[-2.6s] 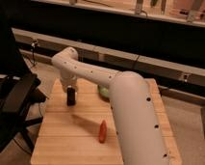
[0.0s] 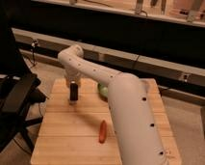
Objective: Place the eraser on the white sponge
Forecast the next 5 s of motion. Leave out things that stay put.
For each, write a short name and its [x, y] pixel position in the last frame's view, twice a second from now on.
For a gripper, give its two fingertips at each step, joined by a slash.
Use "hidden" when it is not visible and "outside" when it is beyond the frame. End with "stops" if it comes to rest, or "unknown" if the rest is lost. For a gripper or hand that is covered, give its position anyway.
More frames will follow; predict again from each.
black rectangular eraser: [74, 92] [75, 91] [77, 91] [81, 92] [84, 93] [88, 94] [91, 94] [94, 93] [96, 93] [99, 92] [102, 92]
robot's right gripper: [73, 89]/[71, 89] [73, 88]/[72, 88] [76, 88]/[74, 88] [80, 89]/[79, 89] [84, 89]/[82, 89] [87, 91]/[86, 91] [88, 89]/[87, 89] [92, 90]/[90, 90] [95, 90]/[93, 90] [95, 89]/[94, 89] [98, 88]/[97, 87]

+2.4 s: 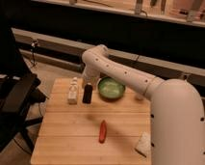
black rectangular eraser: [87, 94] [90, 94] [93, 93] [96, 93] [98, 92] [101, 92] [104, 92] [107, 91] [109, 91] [112, 90] [115, 90]
robot's right gripper: [87, 90]/[86, 90] [88, 90]/[87, 90] [91, 90]/[90, 90] [93, 90]/[92, 90] [95, 89]/[93, 88] [98, 88]/[97, 87] [102, 87]/[101, 87] [104, 87]/[103, 86] [106, 86]/[105, 86] [111, 86]/[109, 86] [115, 86]/[114, 86]

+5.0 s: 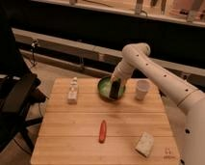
black rectangular eraser: [115, 90] [118, 92] [121, 94] [124, 96] [127, 98] [130, 100] [133, 102] [136, 104] [139, 106] [142, 108] [145, 110]
robot's right gripper: [115, 86]/[114, 86] [117, 86]/[115, 85] [121, 86]/[120, 86] [126, 88]/[125, 87] [129, 89]/[128, 88] [131, 90]/[130, 89] [135, 92]/[134, 92] [139, 95]/[138, 95] [142, 98]/[140, 98] [145, 102]/[144, 101] [146, 104]/[145, 103]

